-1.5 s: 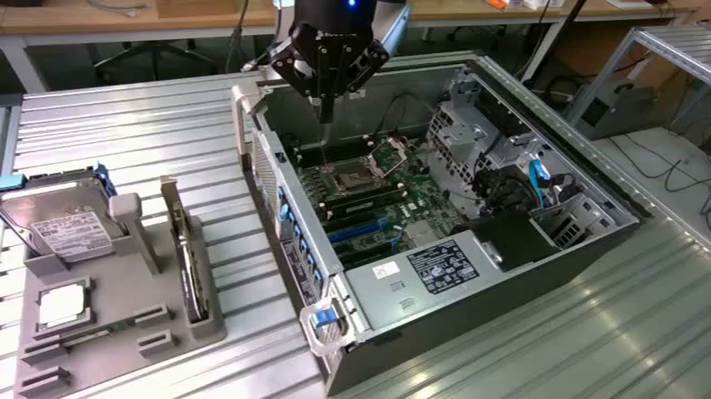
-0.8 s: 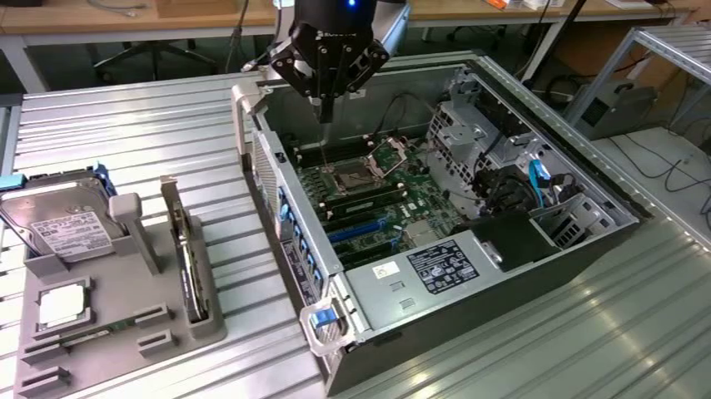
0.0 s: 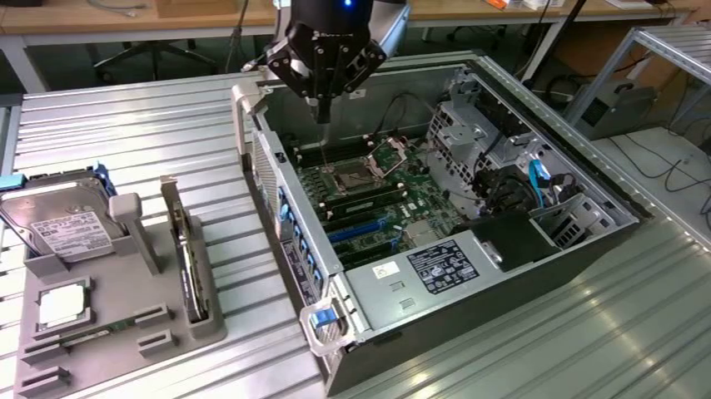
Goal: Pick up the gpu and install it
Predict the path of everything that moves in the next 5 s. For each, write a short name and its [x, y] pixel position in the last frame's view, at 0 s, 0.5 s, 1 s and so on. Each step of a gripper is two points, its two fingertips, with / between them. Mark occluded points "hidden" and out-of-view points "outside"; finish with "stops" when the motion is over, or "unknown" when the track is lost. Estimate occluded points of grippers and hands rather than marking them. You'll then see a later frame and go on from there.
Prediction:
gripper: [321, 119]/[321, 119] [312, 120]/[312, 120] [296, 123]/[296, 123] [280, 125]/[280, 125] [264, 128]/[264, 128] [249, 131]/[249, 131] [235, 133]/[234, 133] [216, 137]/[216, 137] [202, 139]/[202, 139] [184, 142]/[184, 142] [169, 145]/[168, 145]

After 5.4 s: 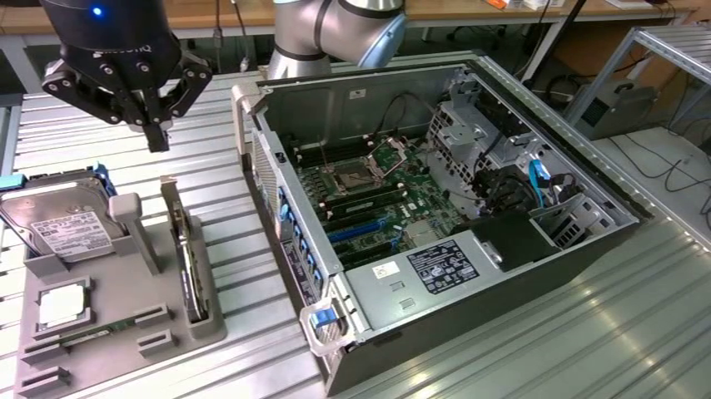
gripper: [161, 147]/[161, 147] [160, 147]/[159, 147] [160, 148]/[159, 148] [161, 152]/[160, 152] [162, 157]/[161, 157] [163, 164]/[162, 164] [165, 174]/[164, 174] [167, 186]/[167, 186] [168, 193]/[167, 193] stops

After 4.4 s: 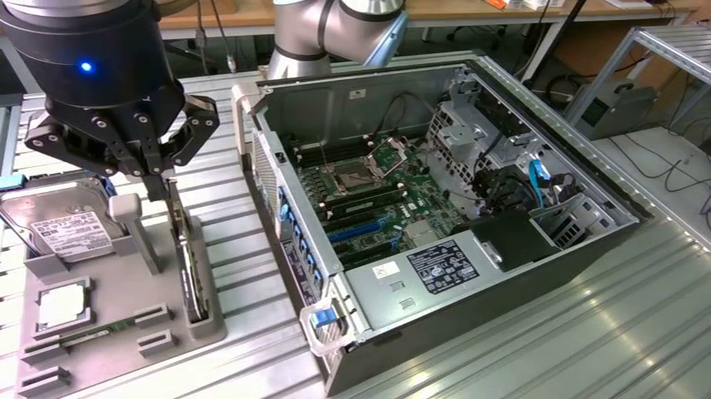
gripper: [162, 195]/[162, 195] [162, 195]/[161, 195] [162, 195]/[161, 195] [173, 193]/[151, 197] [184, 190]/[139, 198] [187, 200]/[143, 207] [190, 209]/[147, 217] [193, 220]/[152, 228] [195, 226]/[155, 234] [197, 232]/[158, 240] [198, 237]/[160, 245]

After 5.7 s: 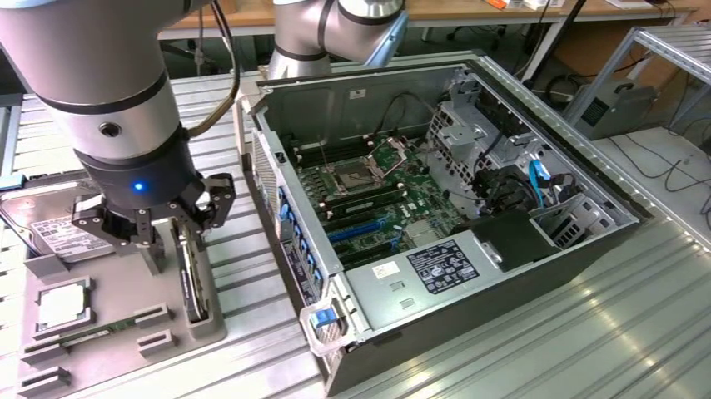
gripper: [201, 246]/[164, 254] [202, 251]/[167, 259] [204, 257]/[169, 265] [205, 262]/[171, 270] [206, 266]/[173, 274] [207, 268]/[174, 276] [205, 268]/[171, 276] stops

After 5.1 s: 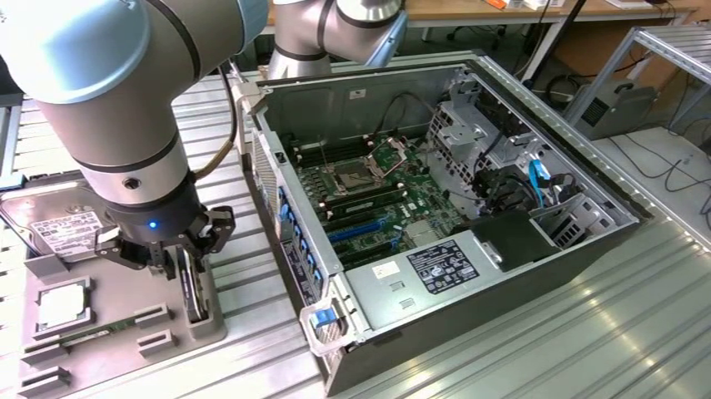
graphics card: [188, 259] [188, 259] [186, 260] [185, 260] [185, 260] [185, 260] [185, 260] [185, 259] [185, 257] [183, 251] [179, 242]
gripper: [201, 268]/[175, 274] [202, 267]/[176, 273] [201, 267]/[177, 273] [197, 269]/[182, 272] [197, 269]/[182, 272] [196, 269]/[182, 272] [196, 269]/[182, 272] [196, 269]/[182, 273] [195, 266]/[181, 270] [193, 260]/[178, 264] [189, 248]/[173, 253]

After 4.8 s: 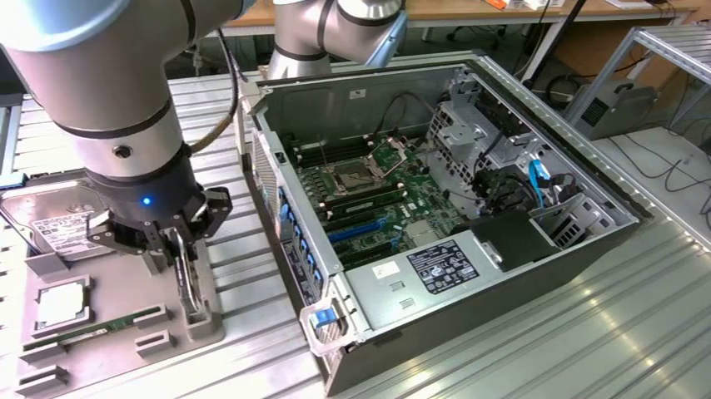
graphics card: [181, 247] [176, 235] [172, 224] [167, 212] [162, 200] [157, 187] [151, 172] [146, 160] [144, 150] [159, 146] [173, 142]
gripper: [191, 255]/[176, 259] [187, 242]/[170, 246] [182, 228]/[164, 232] [175, 210]/[157, 214] [171, 197]/[151, 201] [166, 184]/[146, 188] [159, 164]/[138, 168] [156, 152]/[133, 156] [152, 140]/[129, 144] [153, 139]/[130, 143] [178, 135]/[156, 138]

